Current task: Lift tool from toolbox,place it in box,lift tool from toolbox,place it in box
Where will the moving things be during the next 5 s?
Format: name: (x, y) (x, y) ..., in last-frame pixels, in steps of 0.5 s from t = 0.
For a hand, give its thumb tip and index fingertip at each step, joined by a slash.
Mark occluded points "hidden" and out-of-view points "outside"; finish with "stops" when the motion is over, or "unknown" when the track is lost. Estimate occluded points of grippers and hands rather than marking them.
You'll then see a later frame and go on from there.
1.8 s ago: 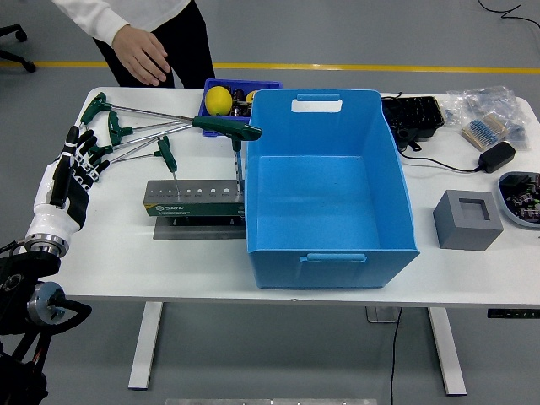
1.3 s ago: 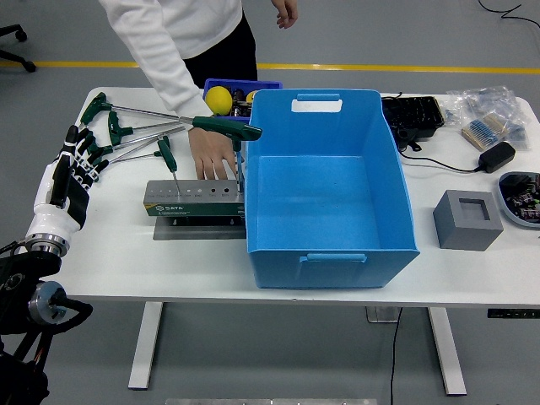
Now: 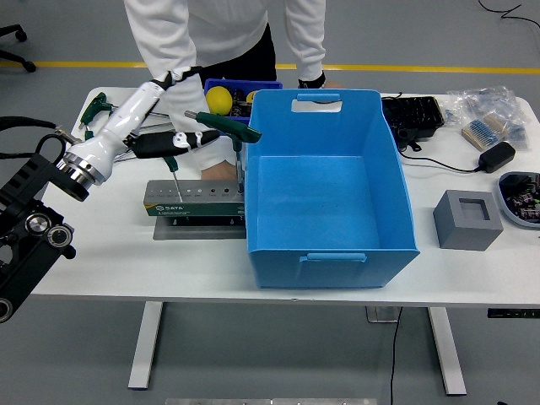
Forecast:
large green T-handle hex key: (235, 155) (235, 155) (235, 155) (235, 155) (235, 155) (235, 155) (235, 155) (235, 155) (238, 153) (237, 136) (241, 108)
left white and black robot hand: (219, 133)/(201, 68) (250, 182)/(263, 108) (246, 174)/(259, 108) (246, 162)/(245, 114) (246, 155)/(228, 117) (255, 159)/(234, 121) (258, 157)/(233, 123) (259, 153)/(230, 122) (263, 147)/(233, 116) (261, 121)/(232, 92) (267, 90)/(236, 58)

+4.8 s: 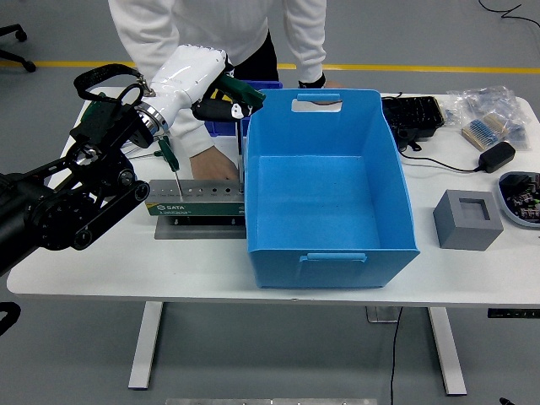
large green T-handle hex key: (237, 123) (248, 84) (304, 53) (331, 164) (325, 199) (325, 202) (324, 191) stops
left white and black robot hand: (262, 105)/(231, 77) (274, 66)/(242, 30) (330, 26)/(295, 3) (360, 149)/(336, 113) (346, 191)/(332, 156) (331, 196)/(327, 154) (312, 170)/(312, 124) (264, 177)/(256, 142) (227, 190)/(209, 170) (213, 196)/(189, 179) (205, 197)/(176, 180)
human hand on the left: (239, 178)/(232, 192) (227, 165)/(229, 184) (203, 145)/(192, 175) (203, 144)/(193, 172) (202, 144)/(192, 172) (203, 145)/(193, 173) (203, 146)/(193, 174) (207, 157)/(195, 175) (208, 171)/(195, 180) (206, 178)/(192, 184) (204, 178)/(190, 184)
human hand on the right: (310, 105)/(337, 112) (310, 105)/(337, 112) (298, 86)/(332, 94) (280, 90)/(324, 104) (278, 90)/(323, 105) stops

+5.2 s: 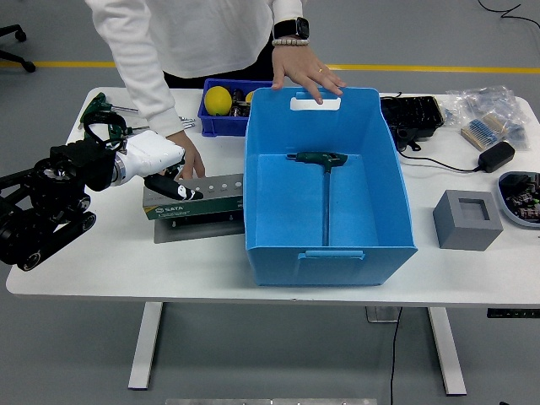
small green T-handle hex key: (171, 174) (171, 173) (171, 169) (174, 160) (193, 135) (253, 131) (304, 181) (302, 227) (291, 239) stops
left white and black robot hand: (202, 196)/(173, 178) (202, 195)/(171, 178) (198, 194)/(170, 172) (192, 177)/(172, 156) (210, 144)/(188, 125) (271, 138)/(242, 119) (319, 189)/(314, 153) (321, 204)/(331, 151) (259, 153)/(263, 116) (167, 88)/(164, 83) (88, 81)/(120, 89)
human hand on the left: (202, 177)/(189, 183) (200, 177)/(188, 183) (198, 177)/(189, 183) (198, 175)/(191, 183) (195, 165)/(185, 181) (119, 73)/(122, 88) (80, 33)/(90, 39) (45, 49)/(42, 55) outside outside outside
human hand on the right: (276, 89)/(321, 103) (276, 89)/(321, 103) (276, 89)/(321, 104) (276, 89)/(321, 104) (276, 89)/(322, 103) (268, 67)/(302, 79) (159, 46)/(177, 55) outside outside outside outside

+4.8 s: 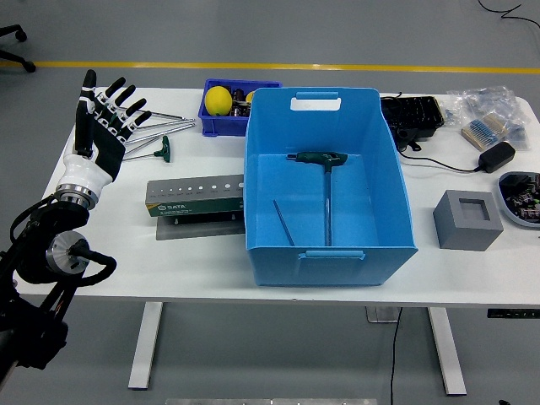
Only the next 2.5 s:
left white and black robot hand: (91, 71)/(123, 79) (84, 95)/(115, 103) (80, 109)/(111, 116) (81, 112)/(109, 121) stops

